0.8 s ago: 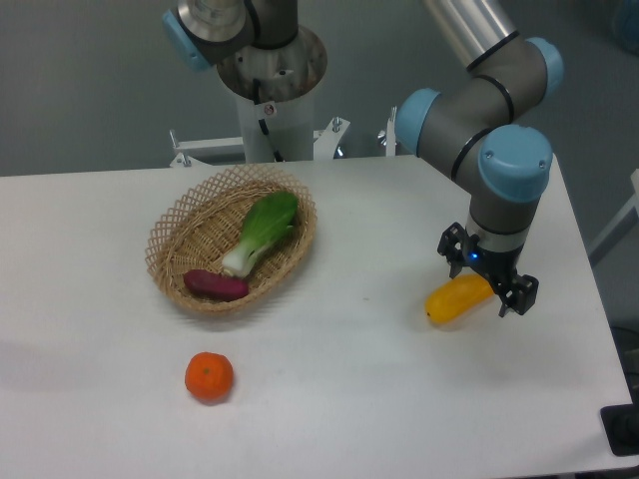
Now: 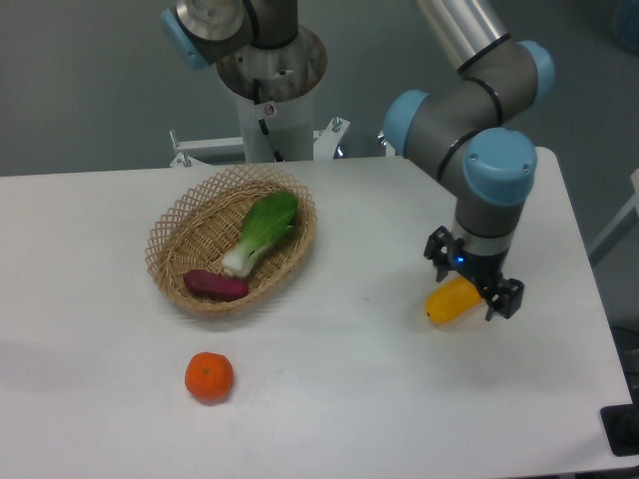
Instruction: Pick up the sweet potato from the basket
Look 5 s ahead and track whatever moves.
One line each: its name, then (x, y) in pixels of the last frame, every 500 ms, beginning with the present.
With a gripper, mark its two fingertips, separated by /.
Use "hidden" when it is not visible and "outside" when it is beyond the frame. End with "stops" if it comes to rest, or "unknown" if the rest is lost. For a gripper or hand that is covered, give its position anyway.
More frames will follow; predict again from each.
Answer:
purple sweet potato: (216, 285) (216, 285) (216, 285) (216, 285) (216, 285) (216, 285) (216, 285) (216, 285) (217, 283) (218, 281) (227, 278)
gripper: (497, 314)/(451, 279) (430, 316)/(389, 278) (314, 316)/(287, 273) (217, 310)/(200, 266) (196, 297)/(184, 252) (195, 287)/(185, 242) (194, 289)/(185, 247) (197, 294)/(188, 254) (198, 295)/(189, 259) (193, 287)/(189, 269) (189, 280)/(184, 262)

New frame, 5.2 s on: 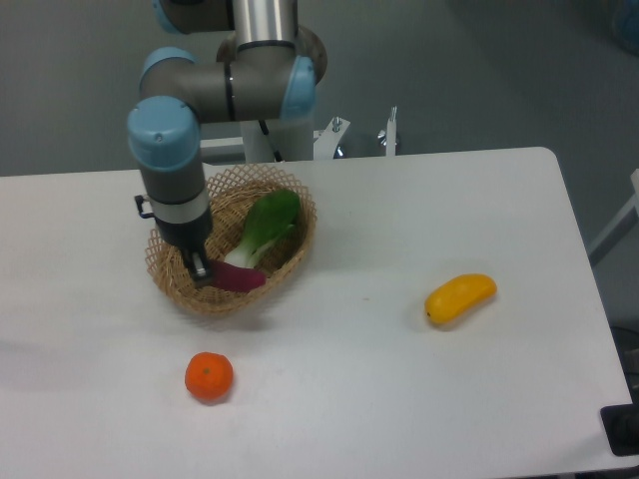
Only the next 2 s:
purple sweet potato: (232, 276) (317, 287) (403, 294) (467, 293) (492, 300)
gripper: (198, 284)/(192, 267) (281, 302)/(269, 286) (375, 316)/(359, 303) (441, 313)/(423, 302) (464, 322)/(445, 309)

